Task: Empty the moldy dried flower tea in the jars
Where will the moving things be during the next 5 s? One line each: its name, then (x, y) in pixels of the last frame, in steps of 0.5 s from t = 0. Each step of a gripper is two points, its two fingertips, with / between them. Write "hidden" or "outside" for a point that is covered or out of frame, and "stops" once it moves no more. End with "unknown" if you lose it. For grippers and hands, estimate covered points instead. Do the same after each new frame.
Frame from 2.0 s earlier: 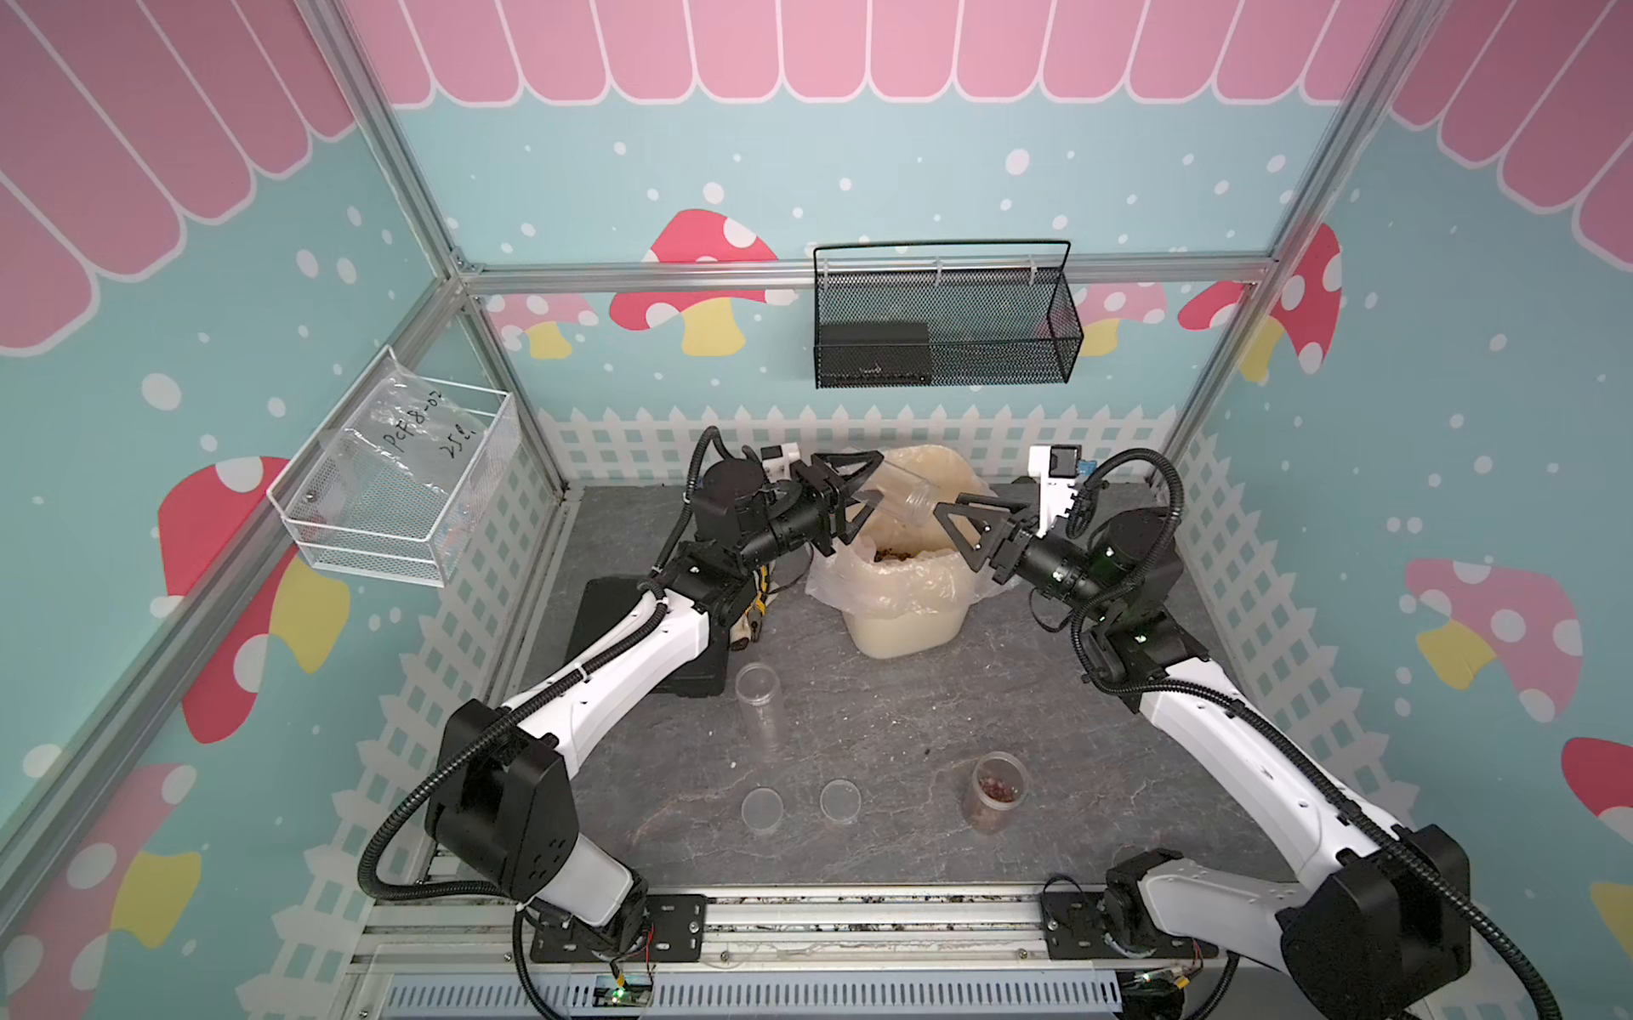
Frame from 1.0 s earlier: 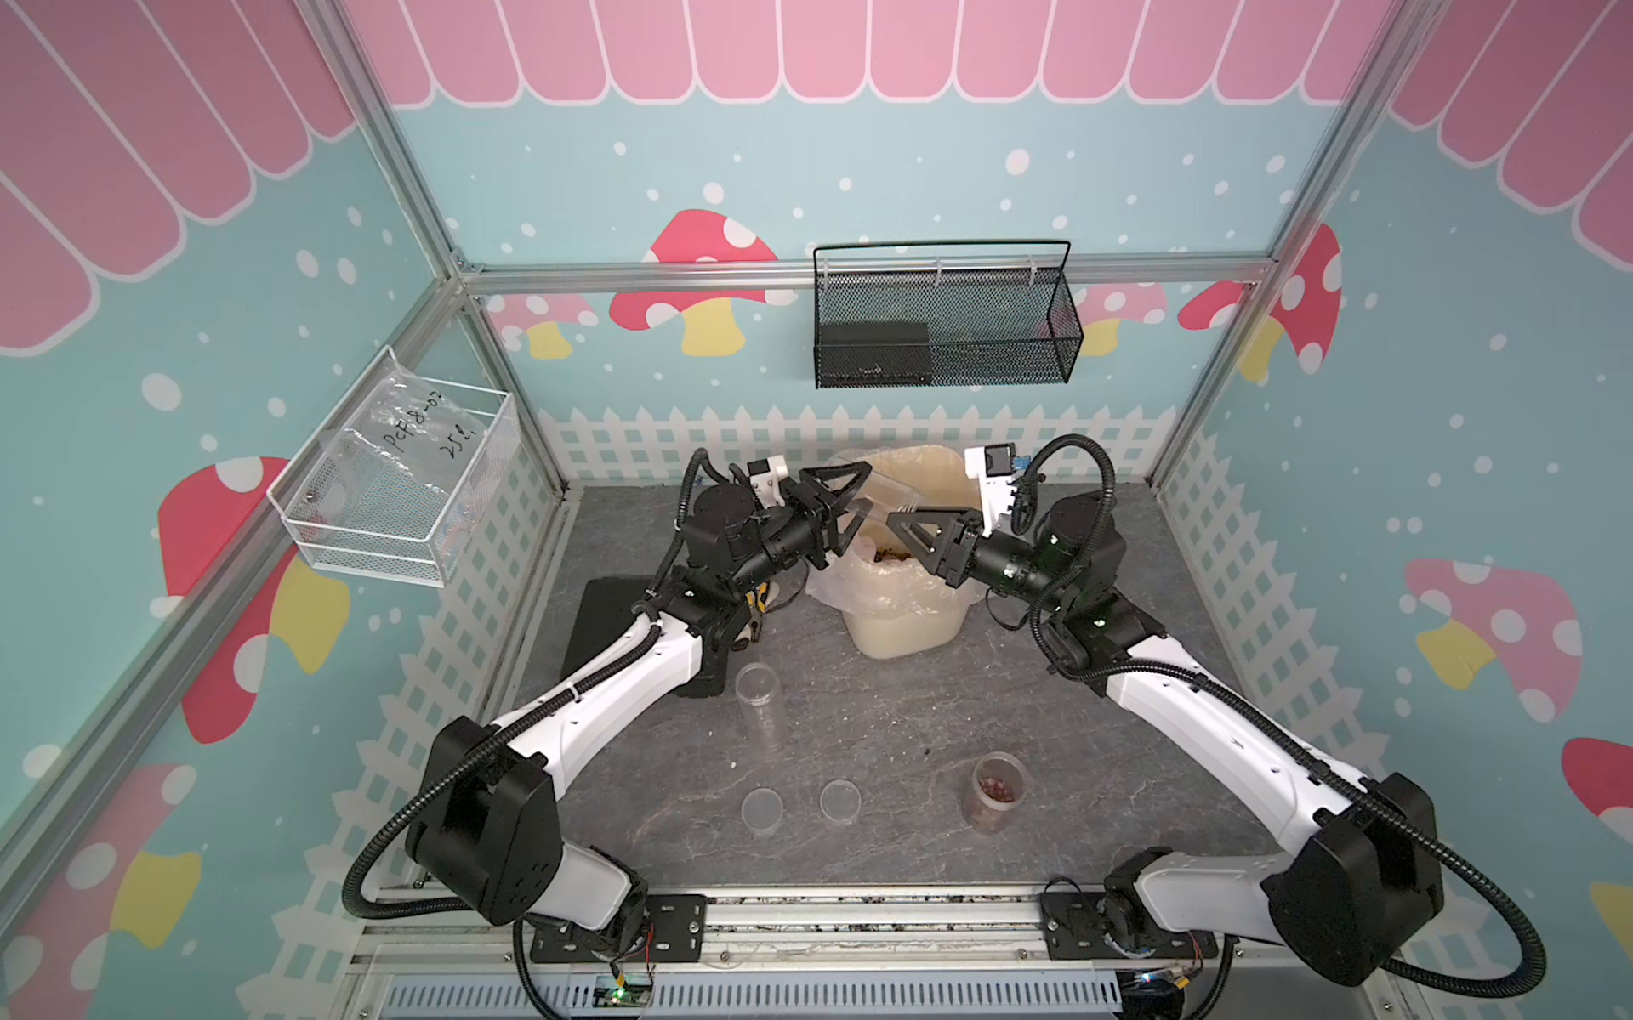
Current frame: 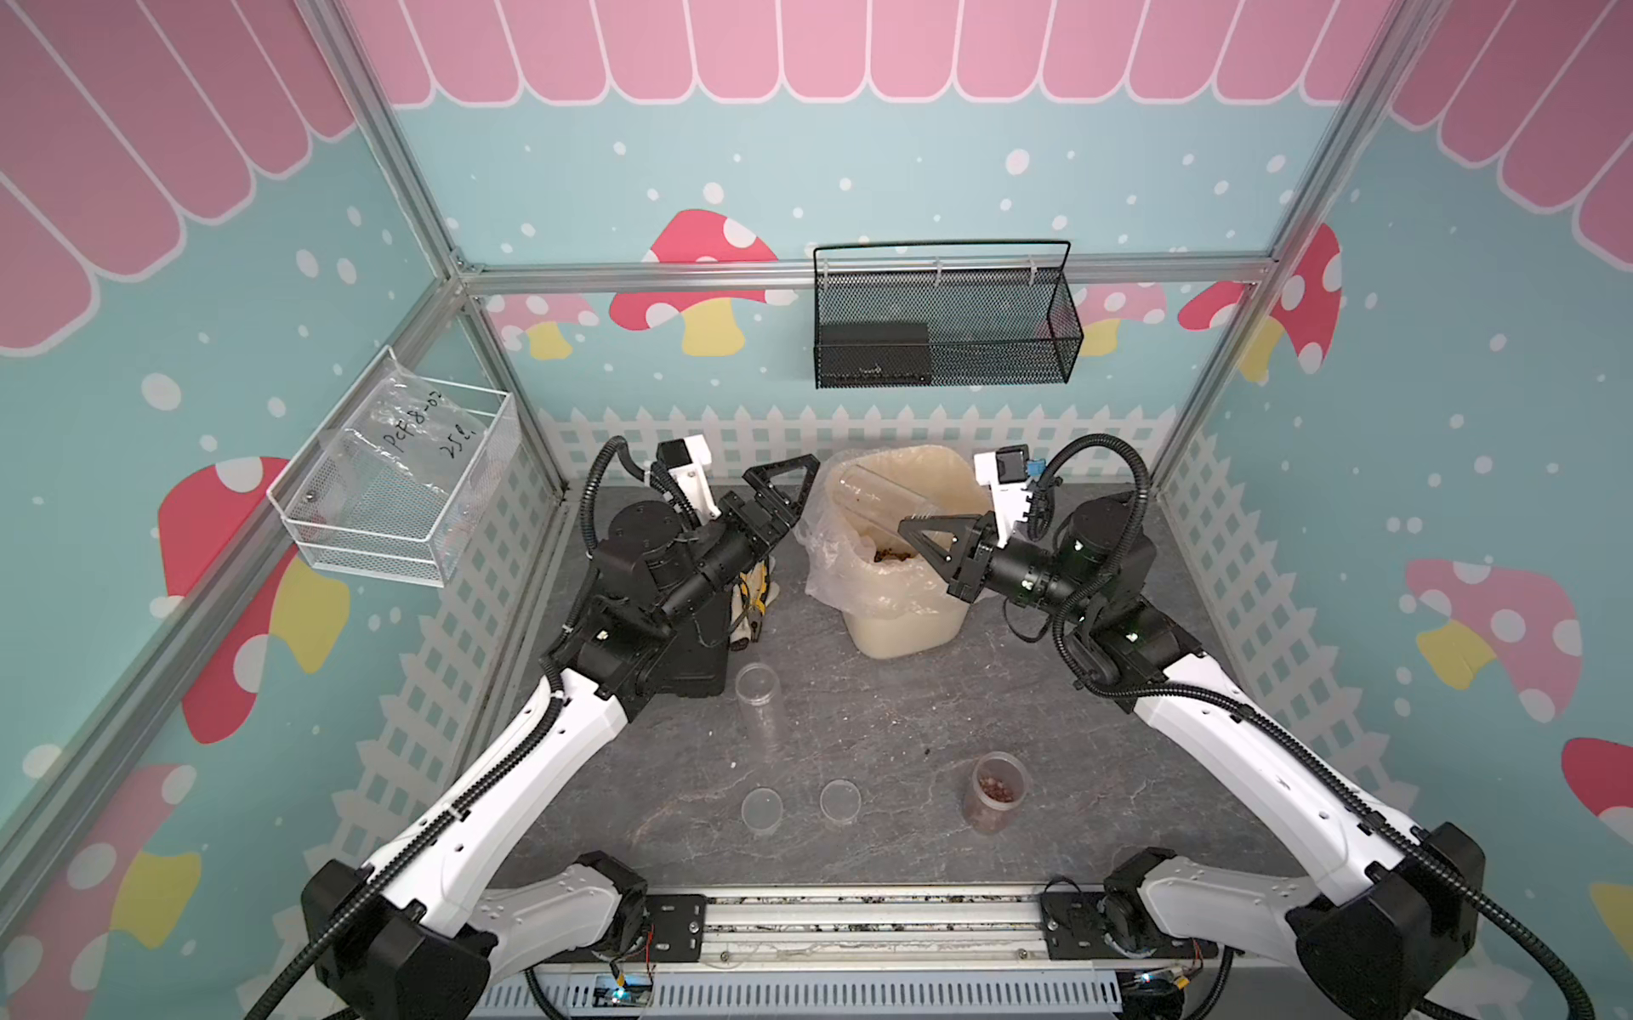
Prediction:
empty clear plastic jar: (880, 505) (884, 572) (888, 638) (886, 691) (875, 724) stops
robot's left gripper: (787, 495)/(814, 461) (735, 534)/(796, 538) (721, 547)/(786, 556) (719, 557)/(785, 565) (714, 562)/(781, 571) (710, 565)/(778, 573) (708, 567)/(776, 575) (727, 577)/(791, 600) (758, 588)/(813, 623) stops
robot's right gripper: (902, 525)/(904, 524) (900, 572)/(903, 570) (888, 648)/(891, 645) (879, 706)/(881, 703) (872, 743)/(874, 740) (860, 744)/(869, 731) (842, 726)/(856, 705) (879, 707)/(907, 670) (950, 777)/(995, 749) (962, 785)/(1014, 761) (969, 783)/(1026, 759)

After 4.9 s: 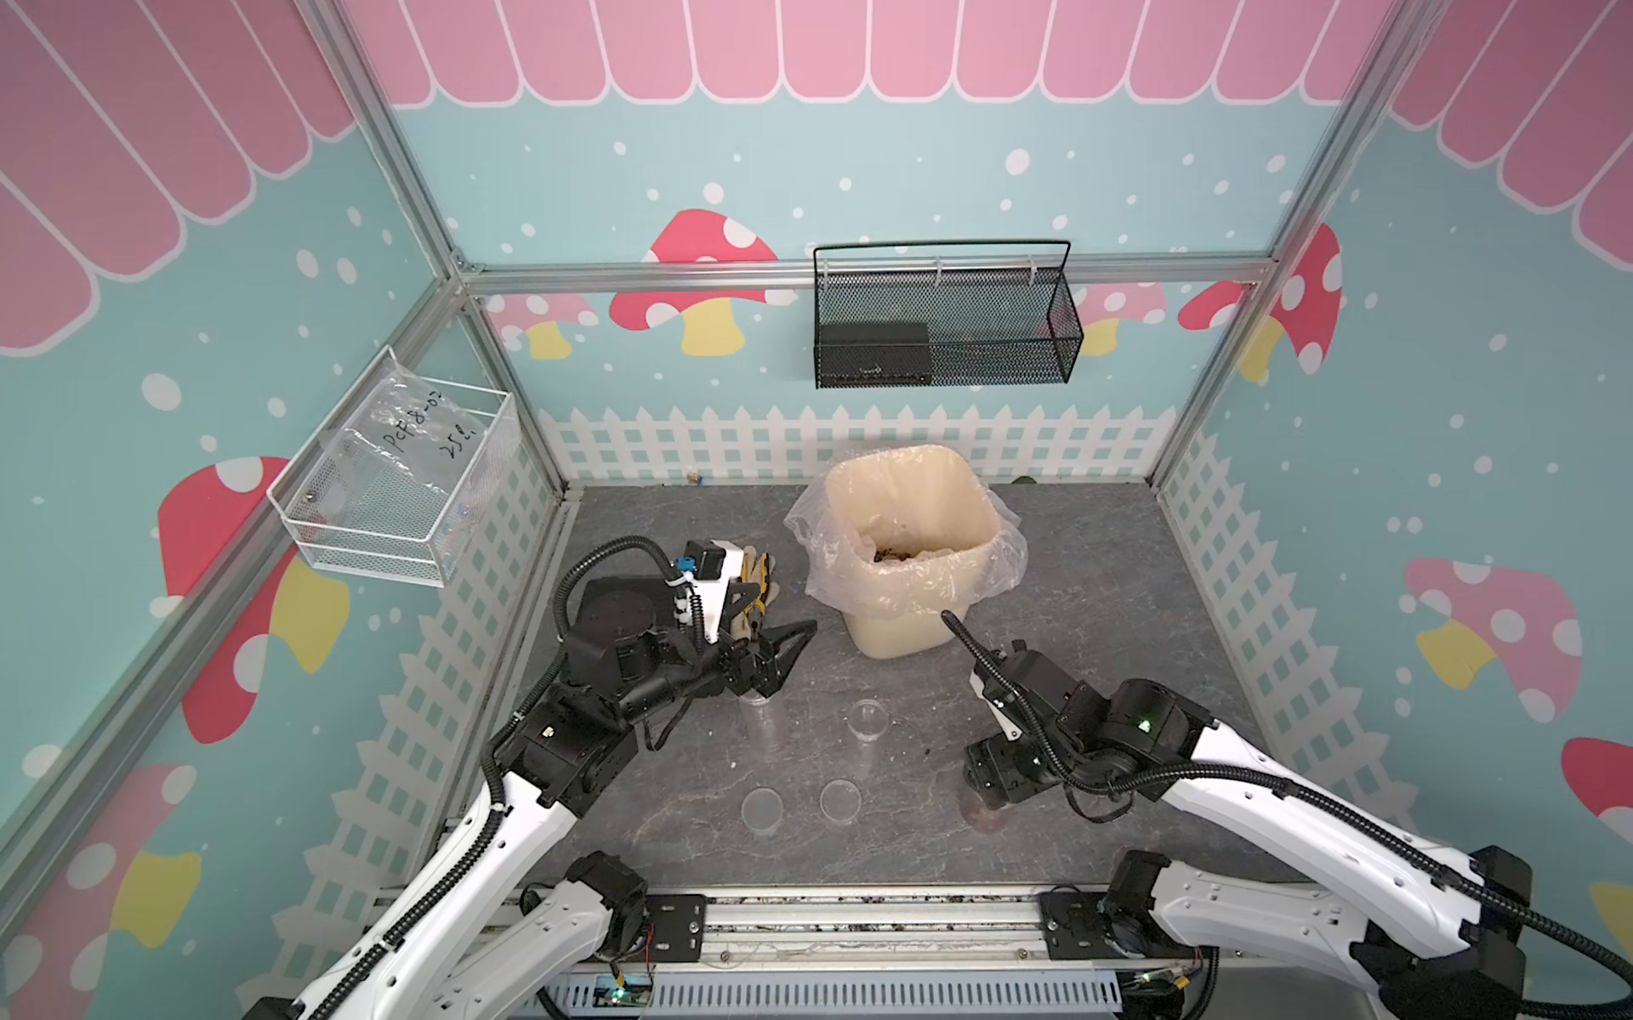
clear jar with reddish flower tea: (993, 793) (990, 793) (985, 788) (944, 663) (881, 631) (869, 635) (861, 640) stops
clear round jar lid: (1000, 778) (998, 778) (995, 770) (972, 663) (914, 622) (904, 624) (896, 627) (890, 630) stops
robot's left gripper: (760, 589)/(814, 625) (760, 589)/(814, 625) (760, 589)/(814, 625) (783, 590)/(834, 639) (842, 621)/(880, 697) (830, 603)/(871, 676) (837, 615)/(865, 666) (839, 622)/(863, 670) stops
robot's right gripper: (968, 776)/(1023, 752) (971, 797)/(1027, 772) (972, 785)/(1013, 766) (940, 660)/(982, 636) (873, 624)/(906, 592) (863, 648)/(886, 610) (858, 653)/(877, 613) (859, 657)/(879, 617) (911, 644)/(952, 586) (881, 633)/(928, 604) (858, 641)/(895, 613)

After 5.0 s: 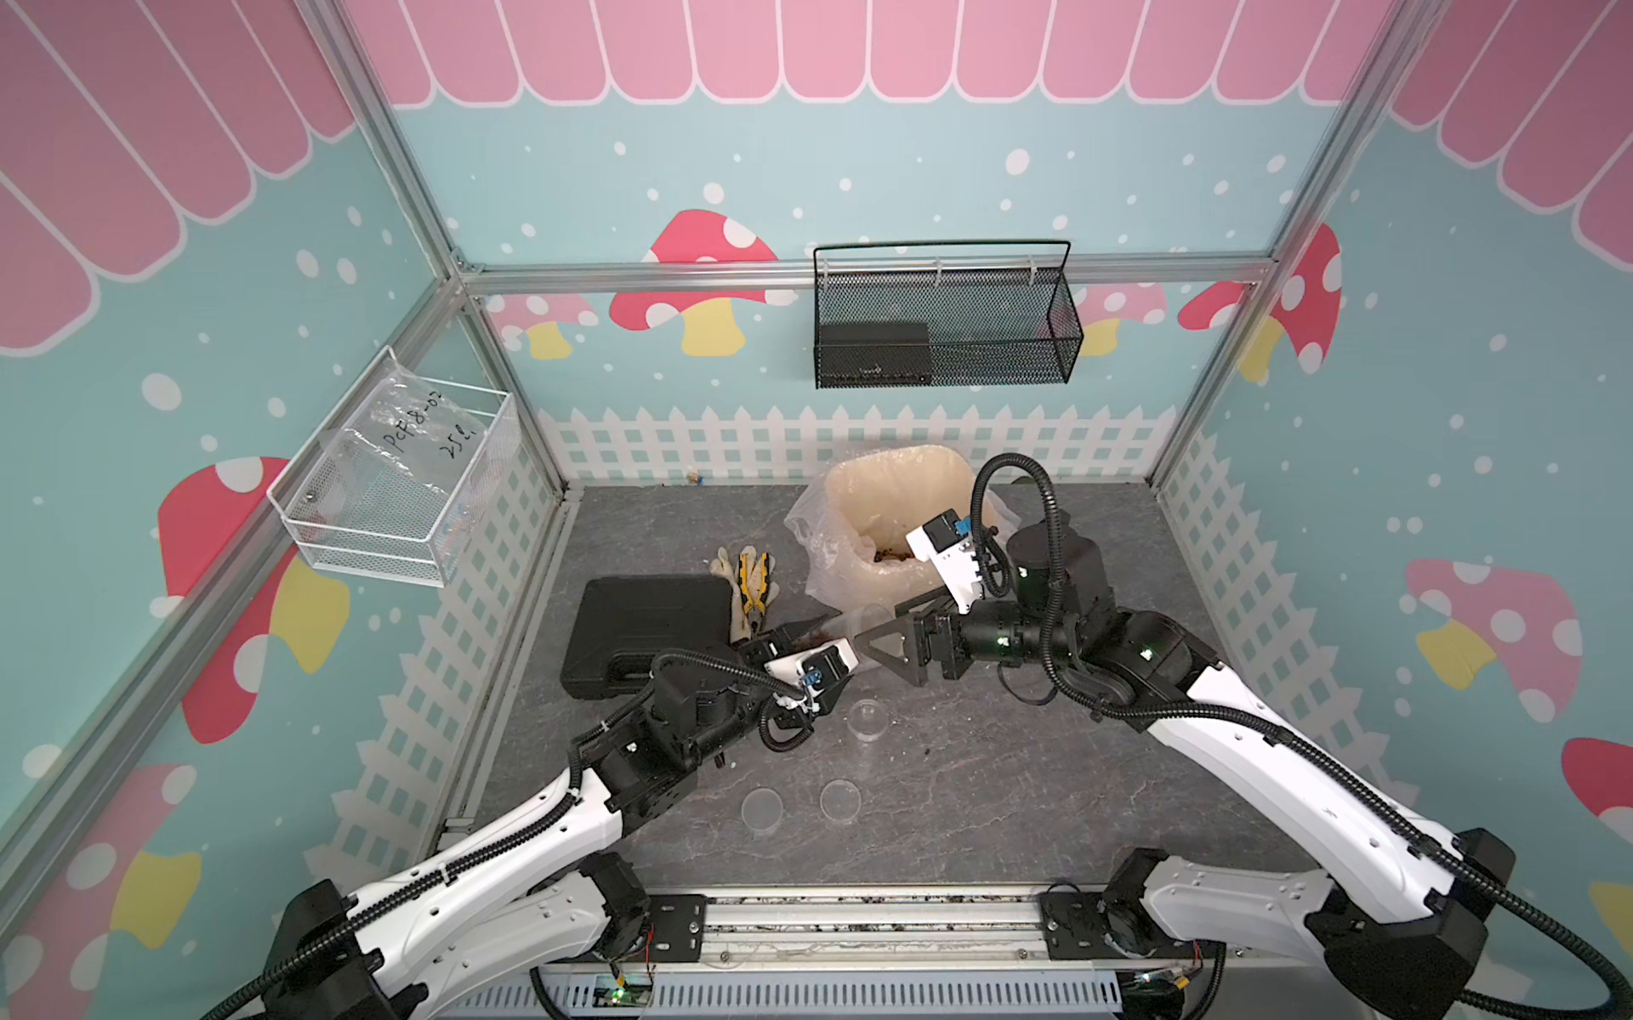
clear jar with reddish flower tea: (852, 643) (852, 643) (854, 652) (856, 662) (849, 645) (847, 640) (847, 640) (857, 671) stops
clear round jar lid: (878, 632) (878, 632) (879, 642) (880, 652) (874, 635) (873, 630) (875, 630) (883, 660) stops
robot's left gripper: (828, 620)/(852, 667) (827, 623)/(850, 669) (844, 648)/(858, 699) (846, 667)/(857, 719) (835, 619)/(856, 669) (831, 617)/(852, 666) (827, 618)/(848, 666) (849, 649)/(860, 701) (851, 666)/(859, 719) stops
robot's right gripper: (858, 641)/(895, 613) (856, 644)/(879, 625) (871, 681)/(876, 631) (875, 703)/(870, 638) (886, 643)/(916, 594) (862, 635)/(895, 611) (858, 639)/(879, 620) (879, 688)/(877, 633) (885, 701)/(876, 643) (889, 704)/(885, 644) (880, 705)/(877, 619)

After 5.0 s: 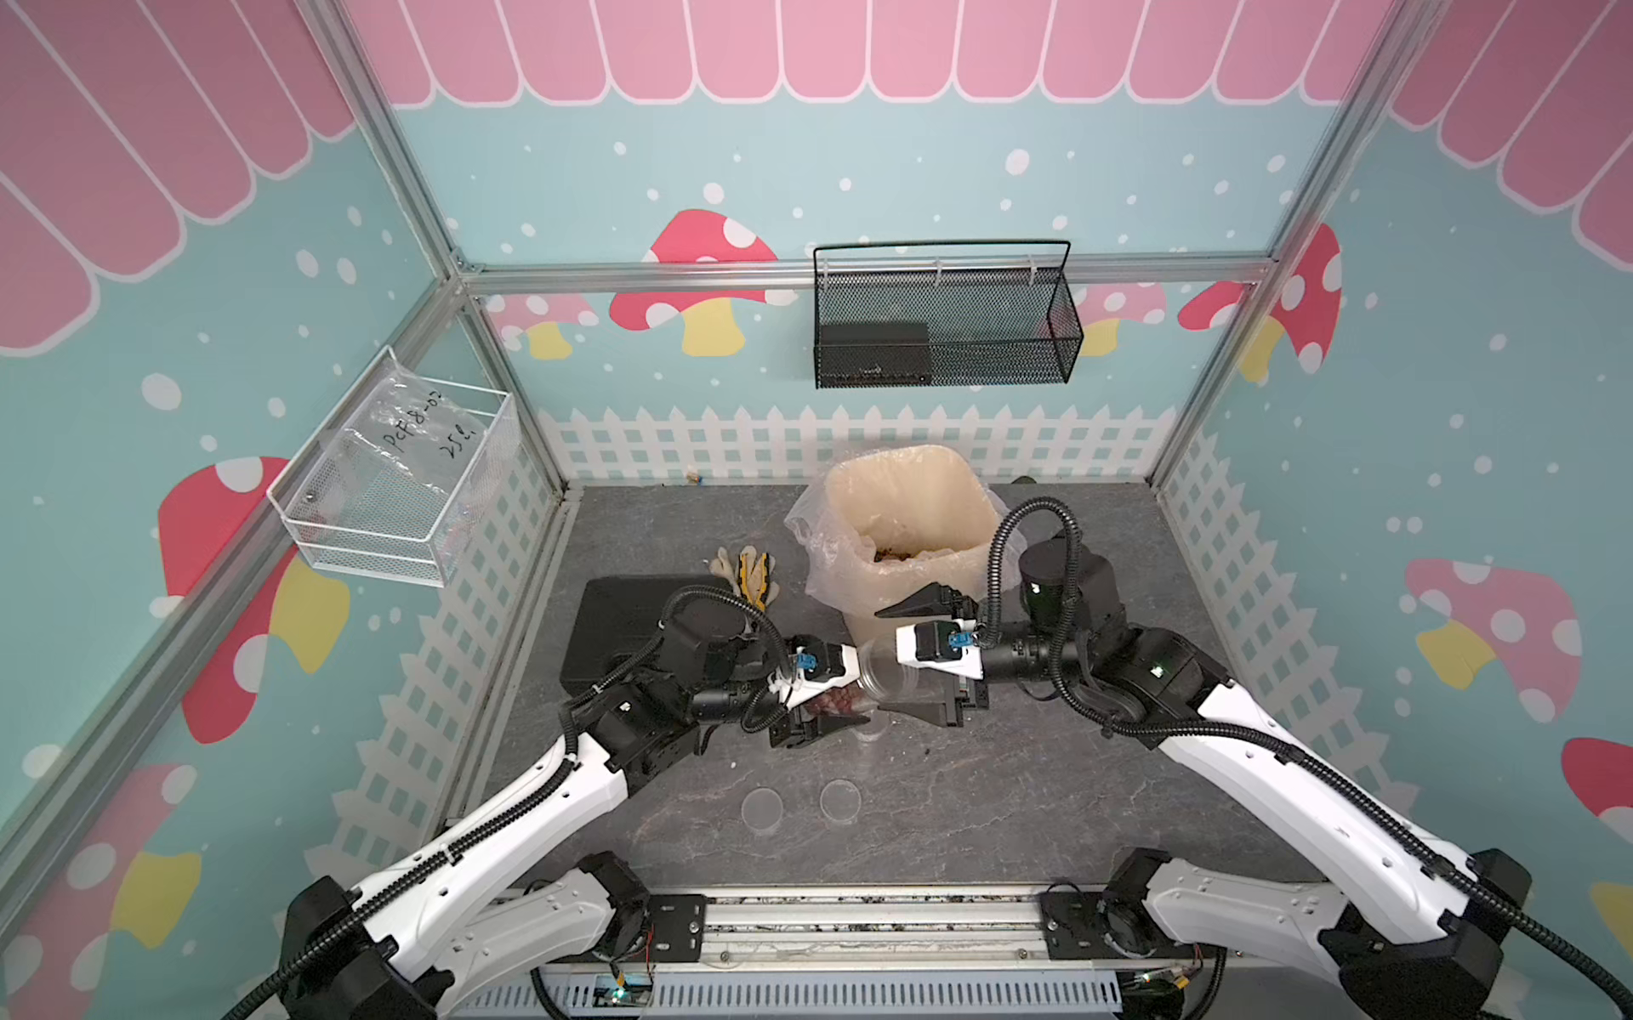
clear jar with reddish flower tea: (857, 681) (852, 652) (850, 640) (850, 641) (854, 650) stops
clear round jar lid: (883, 668) (877, 641) (875, 630) (878, 631) (883, 639) (892, 650) (922, 650) (959, 688) (970, 756) (966, 790) (962, 797)
robot's left gripper: (858, 663)/(866, 717) (843, 632)/(860, 682) (839, 621)/(857, 671) (836, 623)/(854, 672) (840, 632)/(855, 682) (850, 644)/(862, 695) (852, 646)/(863, 697) (848, 635)/(862, 687) stops
robot's right gripper: (880, 705)/(877, 618) (886, 664)/(904, 592) (871, 631)/(907, 602) (863, 644)/(891, 621) (872, 661)/(889, 622) (894, 681)/(894, 622) (915, 671)/(924, 610) (942, 696)/(975, 665) (962, 767)/(1000, 759) (954, 787)/(992, 783) (950, 792)/(988, 789)

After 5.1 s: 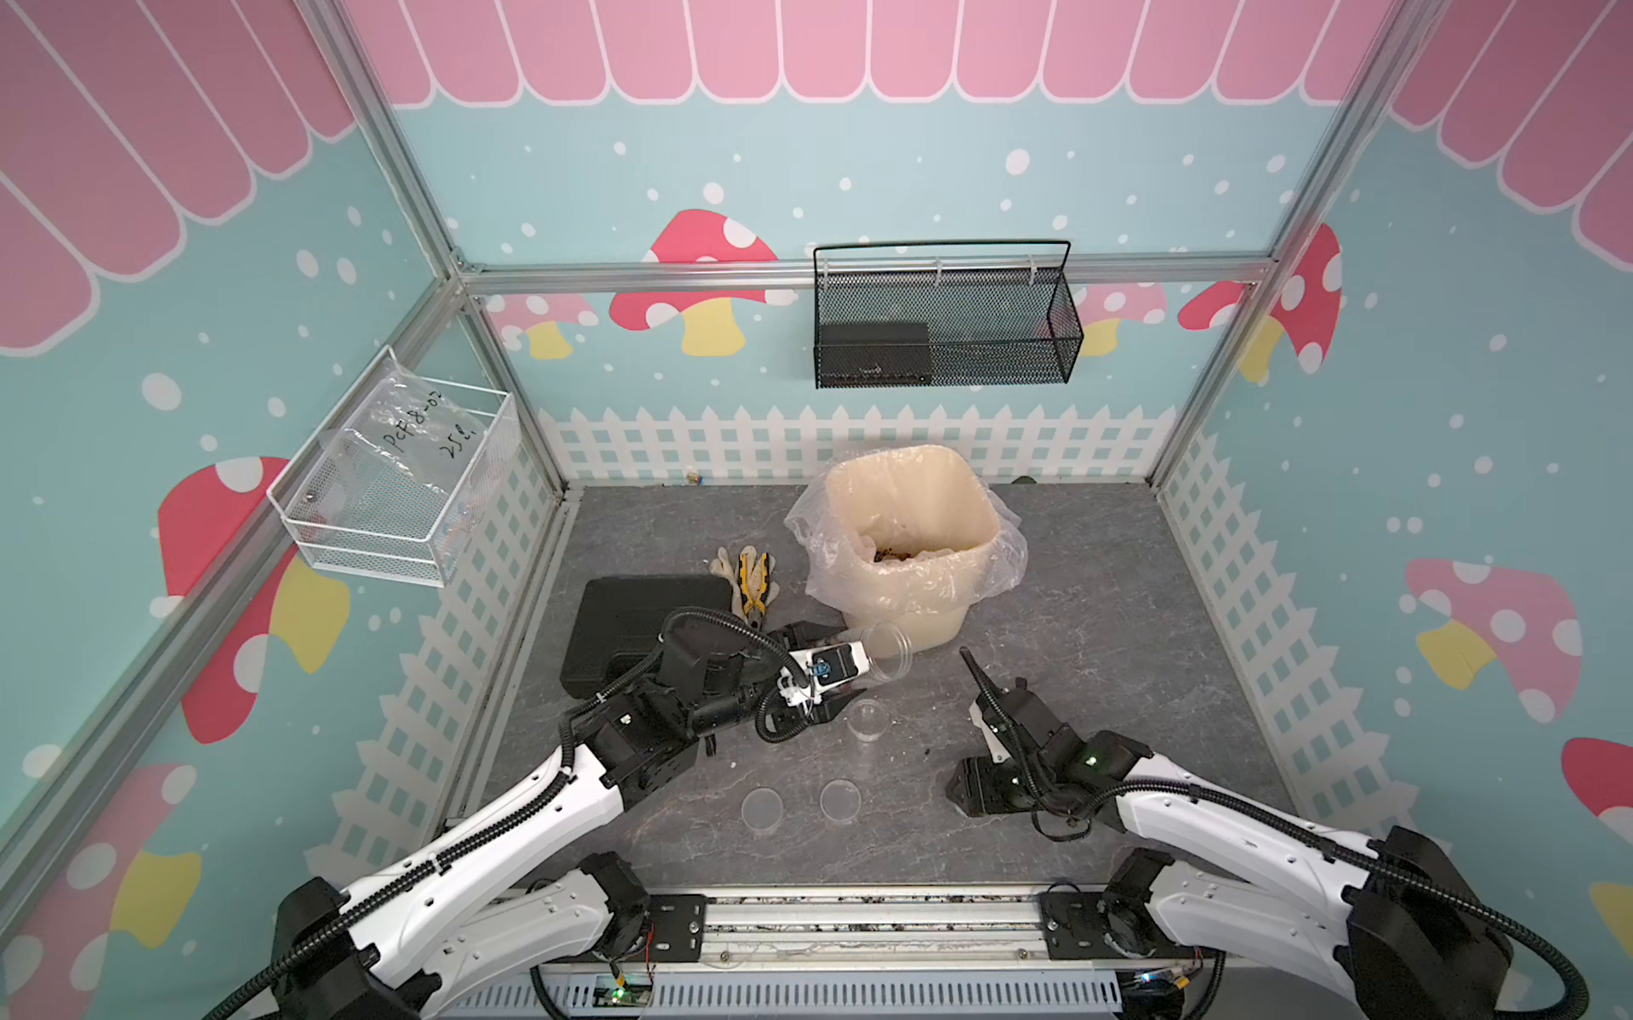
clear jar with reddish flower tea: (860, 660) (860, 660) (860, 658) (850, 599) (875, 497) (888, 497) (885, 509) (883, 518) stops
robot's left gripper: (847, 633)/(861, 685) (846, 633)/(861, 684) (845, 632)/(861, 683) (829, 577)/(854, 628) (843, 476)/(860, 527) (849, 445)/(847, 493) (849, 442)/(834, 485) (850, 444)/(829, 485) (860, 436)/(836, 474) (875, 433)/(848, 466) (876, 438)/(851, 472)
robot's right gripper: (950, 793)/(988, 789) (948, 795)/(989, 791) (945, 791)/(994, 786) (955, 700)/(1010, 688) (975, 640)/(1046, 617) (983, 658)/(1052, 633) (981, 664)/(1049, 637) stops

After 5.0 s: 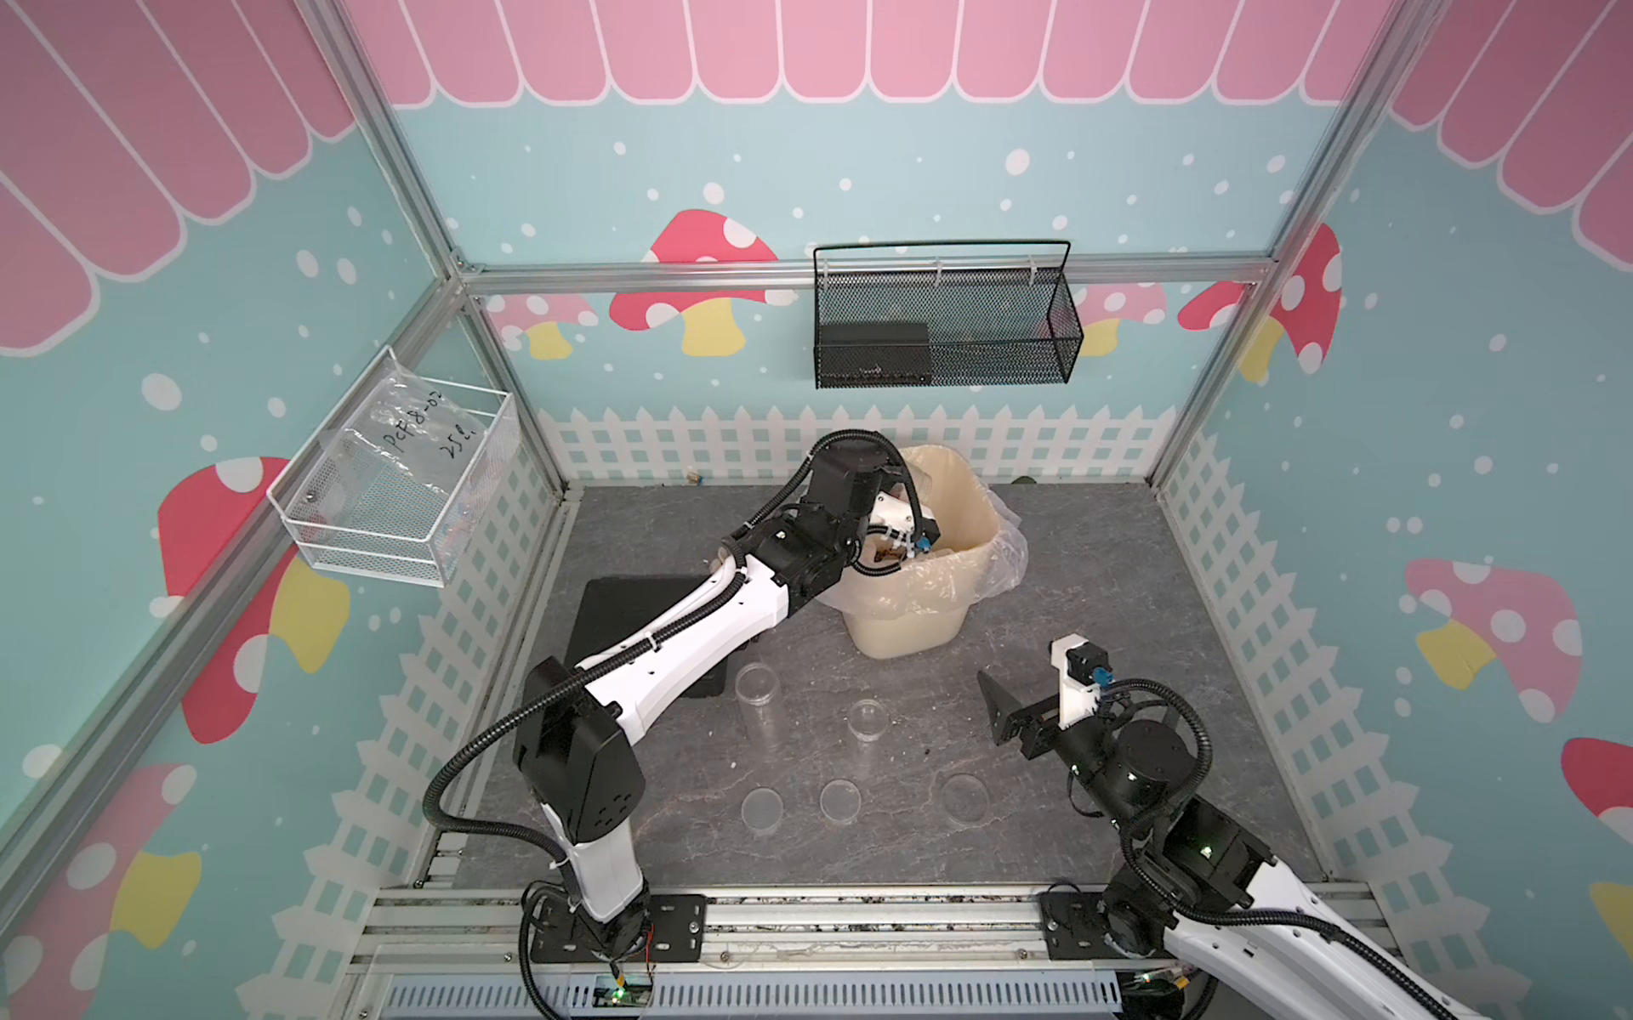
clear jar with reddish flower tea: (885, 528) (877, 504) (874, 496) (870, 492) (873, 492) (878, 495) (883, 500) (884, 502) (882, 501) (881, 493) (877, 482)
robot's left gripper: (877, 436)/(851, 470) (862, 439)/(848, 481) (862, 451)/(856, 497) (862, 453)/(858, 500) stops
robot's right gripper: (979, 674)/(1045, 647) (964, 661)/(1027, 633) (954, 559)/(1014, 537) (951, 493)/(967, 491) (936, 484)/(935, 488) (931, 483)/(928, 487) stops

